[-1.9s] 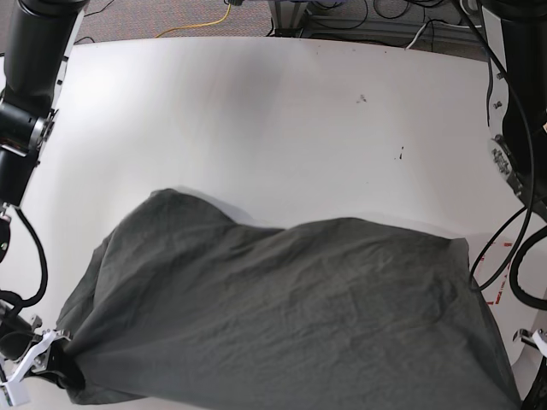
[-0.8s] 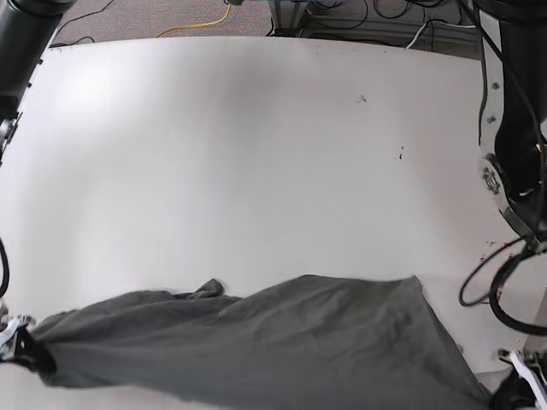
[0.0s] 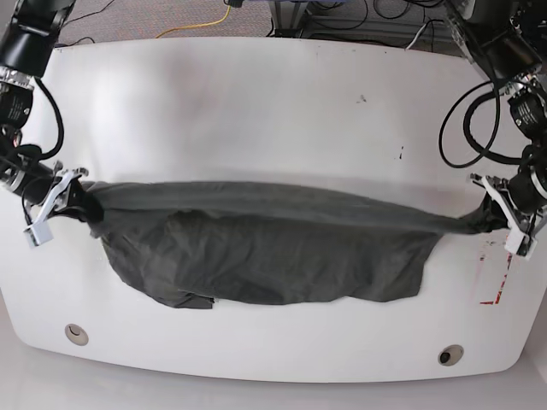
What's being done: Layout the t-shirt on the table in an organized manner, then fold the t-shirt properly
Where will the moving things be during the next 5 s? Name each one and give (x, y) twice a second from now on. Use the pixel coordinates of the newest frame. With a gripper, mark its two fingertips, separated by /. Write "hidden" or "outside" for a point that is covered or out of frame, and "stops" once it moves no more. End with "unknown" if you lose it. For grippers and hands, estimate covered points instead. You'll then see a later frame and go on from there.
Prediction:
dark grey t-shirt: (269, 240) (280, 209) (282, 184) (283, 175) (286, 165) stops
robot's left gripper: (475, 229)/(474, 228) (479, 162)/(477, 162) (485, 134)/(484, 134) (492, 130)/(491, 129) (503, 127)/(491, 121) (514, 123)/(495, 113) outside/(537, 167) (536, 207)/(516, 198) (545, 191)/(524, 183) (537, 158)/(521, 152) (545, 113)/(522, 106)
robot's right gripper: (100, 218)/(99, 219) (129, 157)/(128, 158) (121, 126)/(120, 126) (124, 111)/(123, 111) (133, 93)/(101, 103) (120, 101)/(83, 114) (121, 146)/(81, 162) (163, 151)/(124, 174) (181, 165)/(141, 188) (175, 153)/(135, 177) (177, 153)/(138, 176)

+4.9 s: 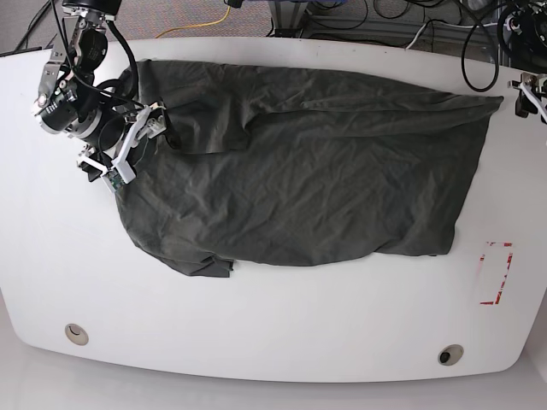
robot's left gripper: (543, 119)/(521, 113) (543, 84)/(521, 85) (515, 80)/(495, 85) (508, 102)/(489, 108) (505, 110)/(487, 116) (508, 123)/(492, 127) (507, 123)/(490, 127) (508, 122)/(491, 127) (495, 124)/(476, 128) (491, 130)/(481, 132) (475, 149)/(473, 149)
robot's right gripper: (177, 152)/(137, 176) (186, 149)/(147, 174) (186, 149)/(146, 174) (192, 146)/(153, 172) stops

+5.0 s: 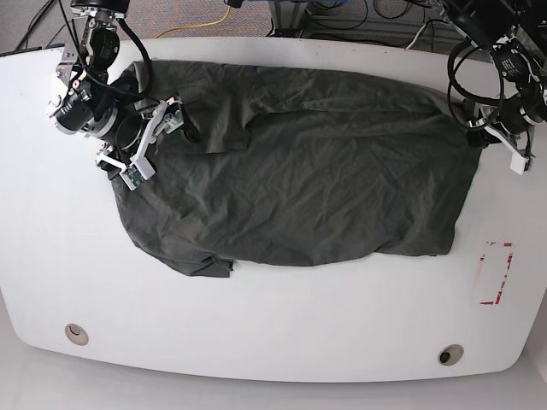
robot's left gripper: (475, 149)/(473, 149) (484, 182)/(483, 182) (463, 195)/(462, 196) (465, 193)/(456, 195) (505, 183)/(487, 186) (524, 196)/(503, 190) (531, 189)/(508, 182) (528, 188)/(506, 181) (527, 179)/(505, 173) (507, 160)/(486, 156) (481, 152)/(461, 149)
robot's right gripper: (196, 146)/(157, 172) (195, 146)/(156, 172) (196, 146)/(157, 172) (194, 147)/(155, 172) (152, 152)/(110, 169) (153, 118)/(116, 122) (139, 113)/(105, 113) (150, 108)/(117, 108) (147, 106)/(128, 105) (150, 103)/(147, 103) (150, 103)/(147, 103)

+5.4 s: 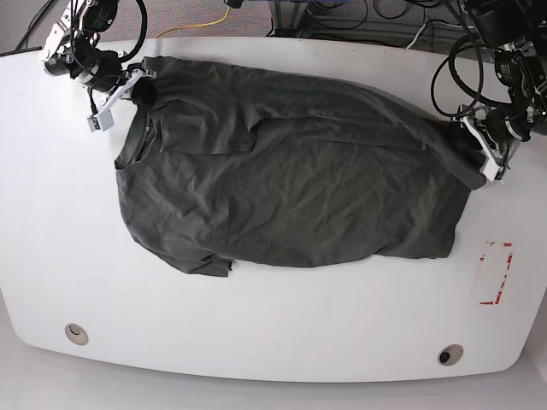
dark grey t-shirt: (284, 167) (283, 168) (283, 168) (285, 159) (286, 142) (285, 135) (285, 131) stops
robot's left gripper: (464, 152)/(444, 147) (455, 152)/(449, 151) (469, 139)/(467, 138) (479, 119)/(477, 119) (482, 96)/(479, 95) (484, 83)/(476, 81) (508, 95)/(485, 86) (535, 124)/(510, 115) (532, 147)/(507, 138) outside/(536, 185) outside/(525, 216)
robot's right gripper: (151, 103)/(147, 103) (150, 104)/(147, 104) (123, 109)/(120, 109) (114, 108)/(111, 108) (114, 90)/(111, 90) (114, 86)/(110, 86) (115, 92)/(77, 94) (107, 120)/(65, 127) (119, 182)/(78, 190) (157, 242)/(122, 247) (193, 258)/(161, 259)

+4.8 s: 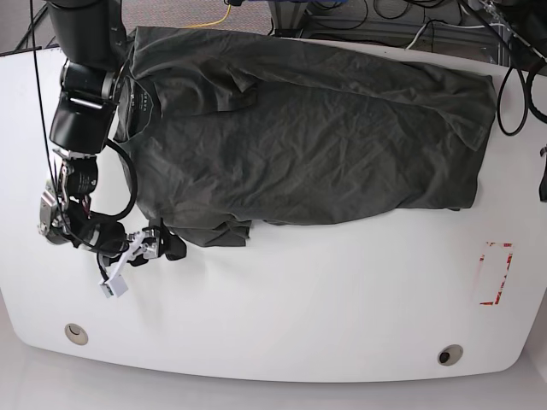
robot's left gripper: outside/(539, 210) (540, 226)/(513, 220) (533, 223)/(507, 216) (526, 213)/(502, 209) (525, 212)/(501, 208) (517, 201)/(494, 199) (490, 202)/(470, 203) (482, 229)/(465, 235) (468, 244)/(449, 248) (461, 222)/(442, 226) (460, 215)/(441, 218)
robot's right gripper: (184, 261)/(151, 264) (201, 246)/(169, 245) (208, 240)/(176, 241) (226, 227)/(195, 232) (221, 218)/(207, 222) (215, 218)/(214, 218) (218, 221)/(216, 222) (219, 219)/(218, 220) (223, 202)/(222, 204) stops

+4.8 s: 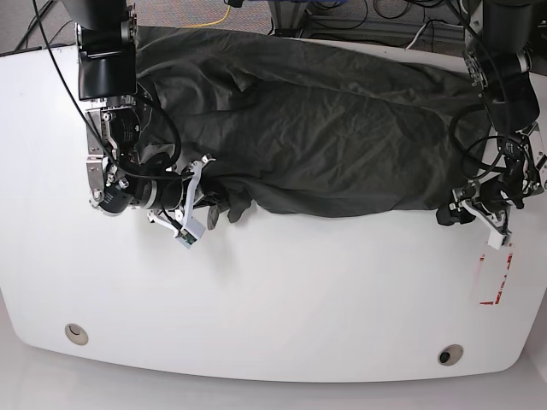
robot's left gripper: (460, 217)/(442, 221) (457, 209)/(438, 209) (450, 210)/(430, 209) (425, 213)/(409, 211) (434, 209)/(423, 208) (465, 206)/(446, 204) (465, 202)/(446, 200) (458, 196)/(438, 192) (443, 194)/(436, 193) (439, 195)/(437, 194) (466, 228)/(464, 227)
robot's right gripper: (223, 199)/(221, 201) (223, 199)/(221, 201) (223, 200)/(221, 201) (223, 200)/(221, 201) (215, 206)/(214, 207) (216, 206)/(214, 207) (216, 206)/(214, 207) (217, 206)/(215, 207) (217, 206)/(215, 207) (217, 206)/(215, 207) (212, 218)/(211, 220)

